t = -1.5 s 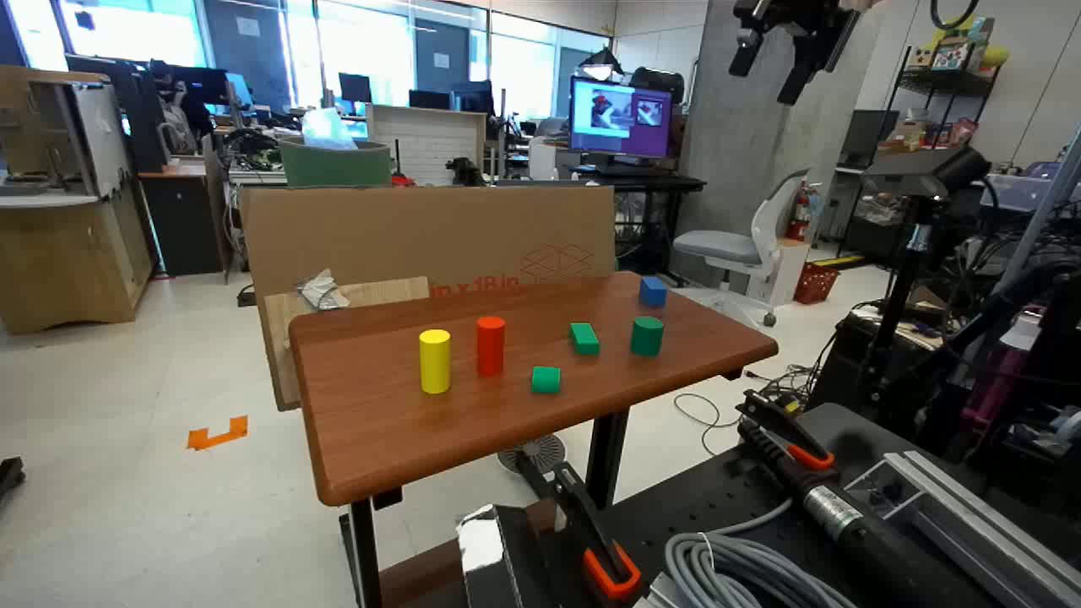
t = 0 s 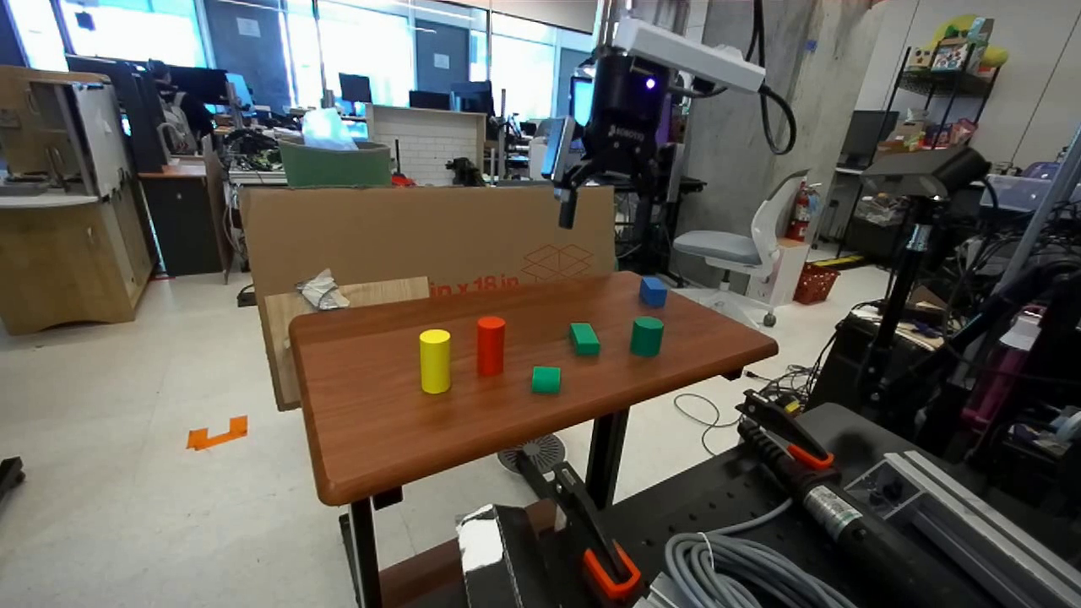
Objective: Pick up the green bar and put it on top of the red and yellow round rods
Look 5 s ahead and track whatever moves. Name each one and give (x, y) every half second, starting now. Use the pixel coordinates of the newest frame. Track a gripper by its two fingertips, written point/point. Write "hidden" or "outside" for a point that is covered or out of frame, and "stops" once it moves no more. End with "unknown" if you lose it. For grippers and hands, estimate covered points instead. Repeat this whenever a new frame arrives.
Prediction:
green rectangular bar: (584, 338) (584, 338) (584, 338) (584, 338) (584, 338) (584, 338) (584, 336) (580, 322) (572, 285) (560, 280) (530, 286)
gripper: (638, 237)/(570, 229) (632, 264)/(564, 258) (623, 284)/(557, 279) (616, 296)/(552, 291) (614, 300)/(551, 297) (618, 314)/(558, 318) (604, 332)/(570, 336) (587, 319)/(566, 321) (574, 274)/(553, 278) (558, 273)/(542, 283) (519, 280)/(509, 292)

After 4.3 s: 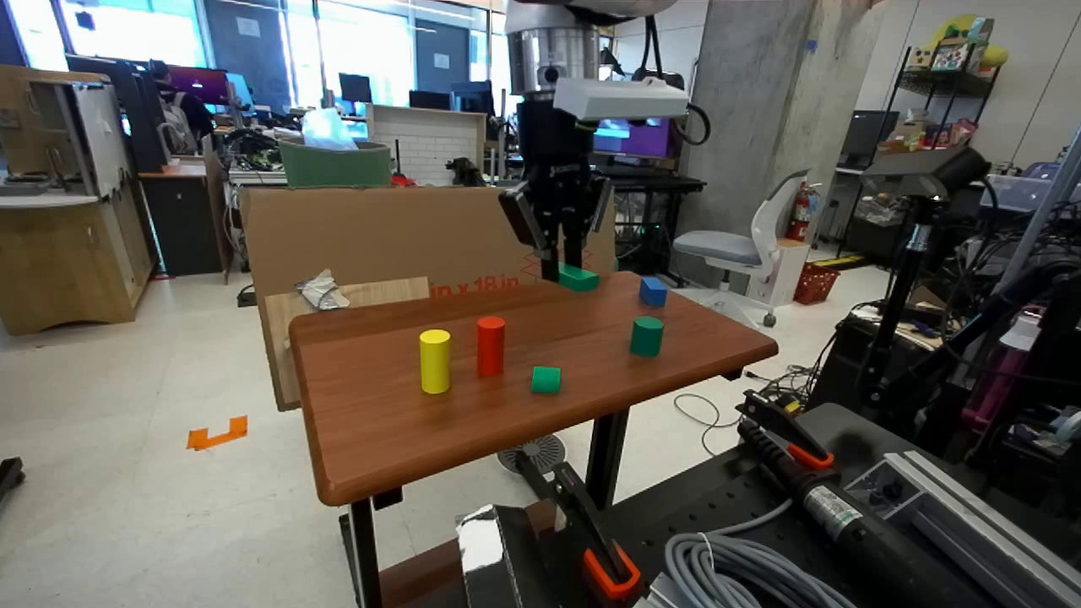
green rectangular bar: (574, 277) (544, 283) (518, 285) (502, 284) (482, 294) (448, 300) (457, 310) (469, 320) stops
gripper: (573, 271)/(553, 278) (535, 276)/(522, 287) (509, 281)/(505, 294) (487, 280)/(494, 291) (467, 294)/(484, 303) (430, 300)/(451, 308) (442, 299)/(459, 308) (452, 317)/(467, 327) (455, 319)/(473, 334) (436, 295)/(469, 325) (473, 209)/(481, 230)

